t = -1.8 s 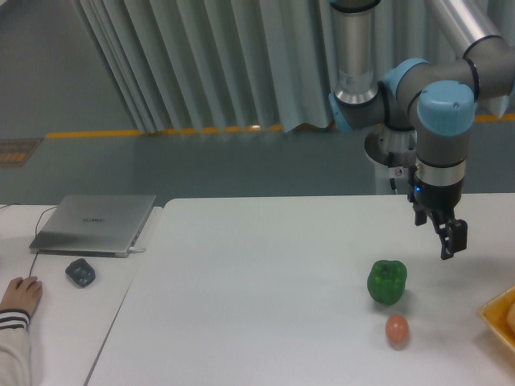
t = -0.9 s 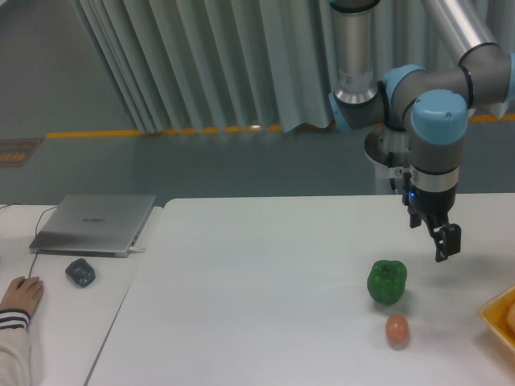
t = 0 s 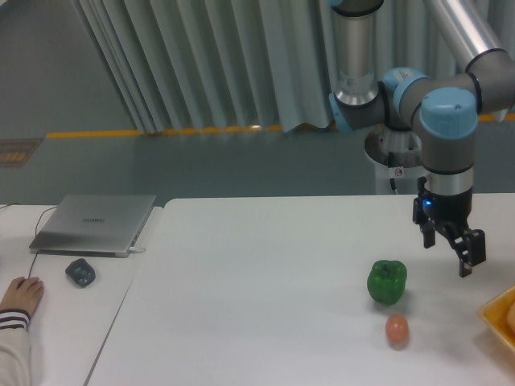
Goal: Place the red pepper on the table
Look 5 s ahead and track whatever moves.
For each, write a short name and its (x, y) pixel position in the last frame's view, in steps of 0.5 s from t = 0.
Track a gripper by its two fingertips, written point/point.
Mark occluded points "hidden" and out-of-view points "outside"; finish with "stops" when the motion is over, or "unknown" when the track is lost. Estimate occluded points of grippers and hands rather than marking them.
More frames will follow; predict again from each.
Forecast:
gripper: (464, 271)/(431, 246) (509, 284)/(467, 260) outside outside outside outside outside outside outside outside outside

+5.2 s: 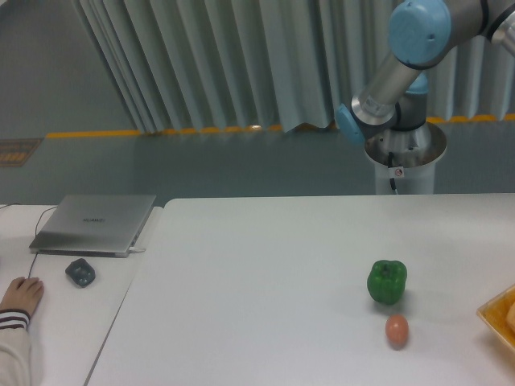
red bell pepper: hidden hidden hidden hidden (487, 289) (445, 303) (440, 302) (441, 302) (440, 308) (432, 322) (427, 322)
brown egg: (397, 330) (397, 330) (397, 330) (397, 330) (397, 330) (397, 330) (397, 330) (397, 330) (395, 330) (386, 330) (374, 330)
gripper: outside outside outside outside (500, 291)/(472, 282) (449, 307)/(424, 297) (447, 307)/(421, 297) (458, 307)/(426, 295) (460, 308)/(423, 295) (465, 308)/(420, 292) (469, 306)/(422, 288)

